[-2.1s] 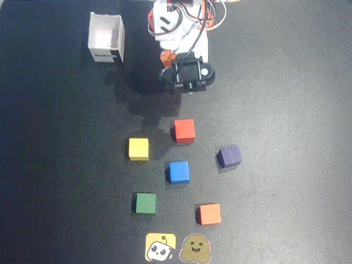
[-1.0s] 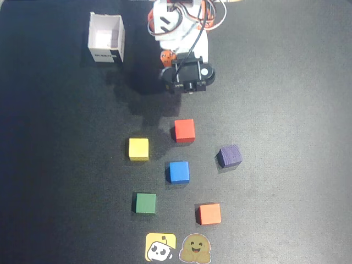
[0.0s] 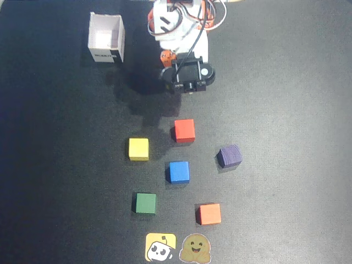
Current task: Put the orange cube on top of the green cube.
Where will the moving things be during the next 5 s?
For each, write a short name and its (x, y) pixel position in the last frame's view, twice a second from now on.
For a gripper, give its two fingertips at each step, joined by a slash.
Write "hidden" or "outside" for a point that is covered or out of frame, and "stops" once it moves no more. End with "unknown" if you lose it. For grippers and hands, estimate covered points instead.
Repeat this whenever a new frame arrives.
gripper: (183, 98)/(182, 98) (183, 98)/(182, 98) (183, 98)/(182, 98) (183, 98)/(182, 98) (183, 98)/(182, 98) (183, 98)/(182, 98) (189, 105)/(188, 99) (197, 155)/(196, 143) (209, 201)/(208, 188) (215, 219)/(214, 205) (219, 224)/(219, 209)

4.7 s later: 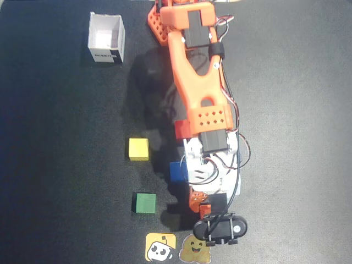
orange cube: (210, 214) (210, 214) (210, 214) (204, 211) (194, 207) (172, 194) (153, 189) (142, 191) (140, 195) (141, 198) (142, 200)
gripper: (218, 220)/(217, 207) (222, 226)/(221, 211) (220, 230)/(220, 215) (221, 233)/(221, 222) (205, 225)/(207, 213) (179, 208)/(182, 197) (157, 203)/(158, 191) (147, 205)/(148, 193) (143, 212)/(146, 200) (146, 217)/(149, 205) (145, 220)/(147, 209)

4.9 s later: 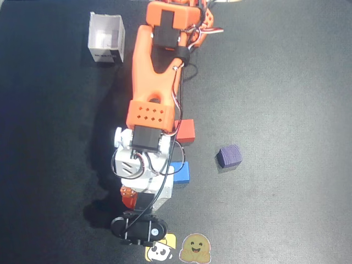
gripper: (145, 220)/(147, 209) (145, 220)/(147, 209) (145, 220)/(148, 208) (145, 220)/(148, 207) (145, 220)/(149, 203) (147, 220)/(151, 204) (147, 214)/(151, 197) (159, 176)/(160, 174) (171, 131)/(171, 131) (181, 112)/(181, 111) (181, 98)/(181, 98)

